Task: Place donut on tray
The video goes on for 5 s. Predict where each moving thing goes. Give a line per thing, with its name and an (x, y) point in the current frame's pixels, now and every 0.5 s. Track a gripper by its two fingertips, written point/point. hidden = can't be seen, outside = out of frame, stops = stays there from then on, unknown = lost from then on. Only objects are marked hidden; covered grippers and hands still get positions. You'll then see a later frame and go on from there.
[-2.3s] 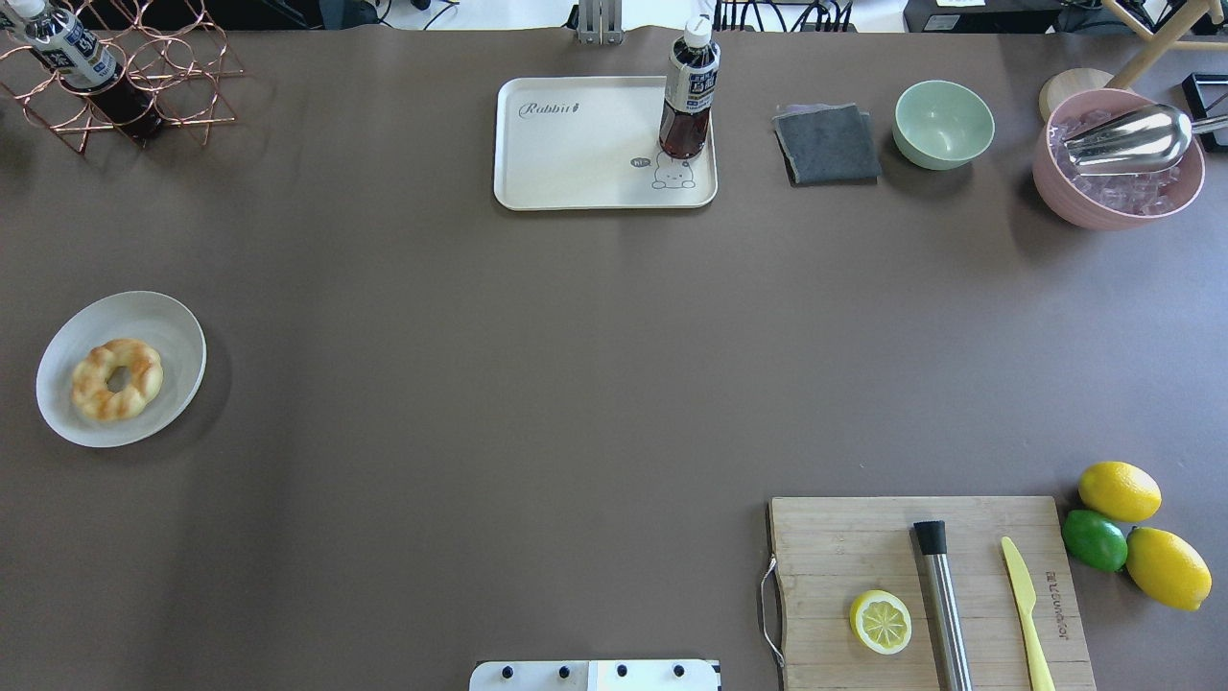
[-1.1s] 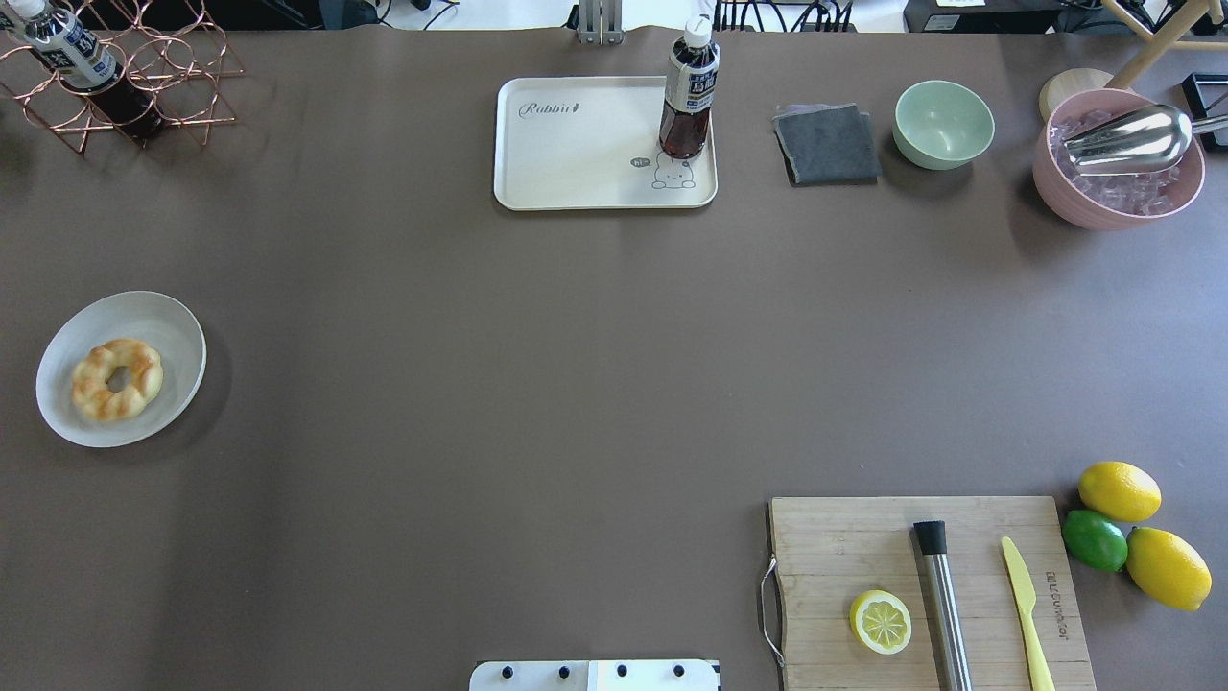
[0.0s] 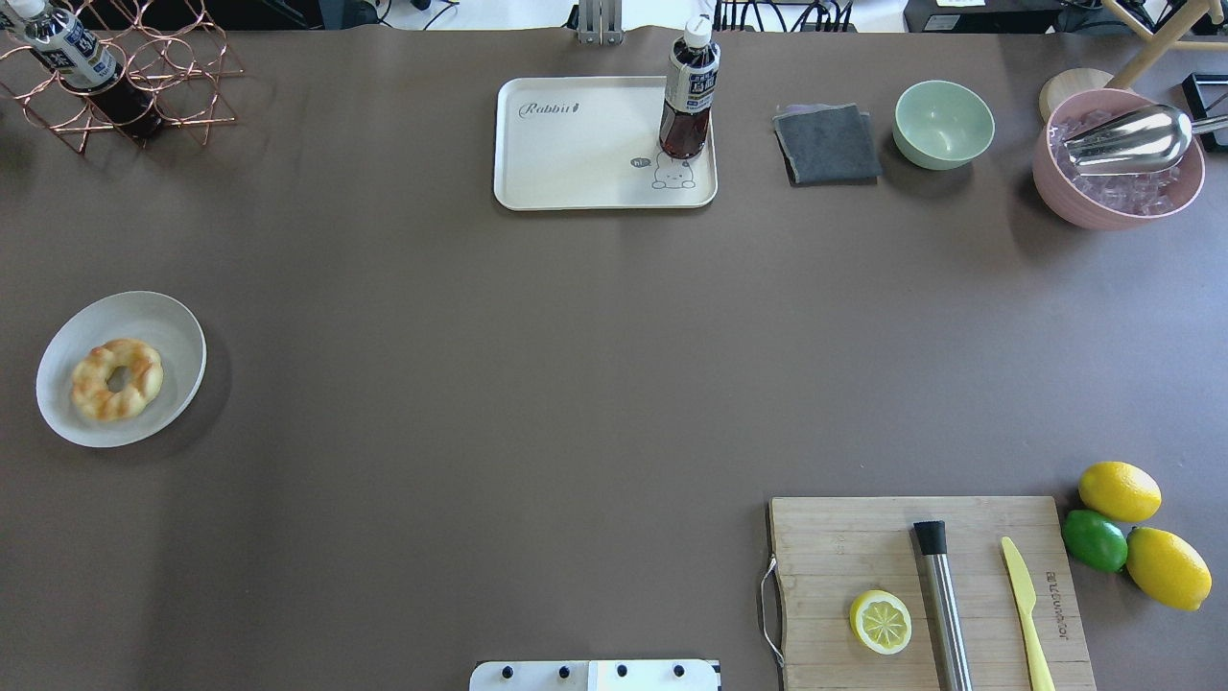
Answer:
white plate: (121, 369) (121, 369) (121, 369) (121, 369) (121, 369) (121, 369) (121, 369) (136, 358) (193, 320) (251, 281) (341, 221)
golden donut: (117, 380) (117, 380) (117, 380) (117, 380) (117, 380) (117, 380) (117, 380) (132, 370) (191, 332) (250, 294) (341, 234)
robot's left gripper: outside outside outside outside outside/(40, 339) (10, 330)/(65, 342) (35, 339)/(76, 348) (57, 350)/(81, 354) (95, 350)/(101, 351) (198, 271)/(202, 270) (315, 194)/(318, 192)

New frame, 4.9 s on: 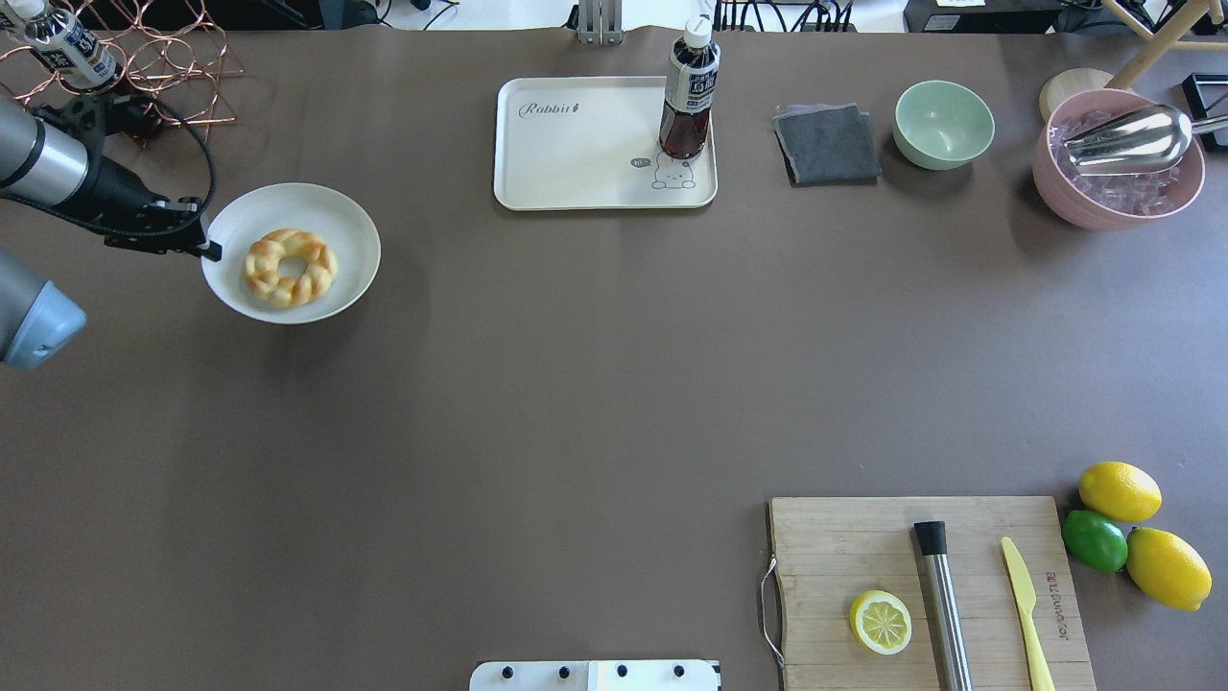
white plate: (292, 253) (459, 141) (524, 119) (559, 115) (572, 124) stops
golden donut: (292, 267) (461, 153) (525, 132) (567, 129) (581, 136) stops
robot's left gripper: (279, 212)/(282, 211) (393, 173)/(396, 171) (477, 162)/(479, 160) (517, 161)/(520, 158) (522, 171)/(525, 167) (496, 176)/(534, 137) (383, 182)/(440, 147) (185, 220)/(255, 219) outside/(11, 267) outside outside

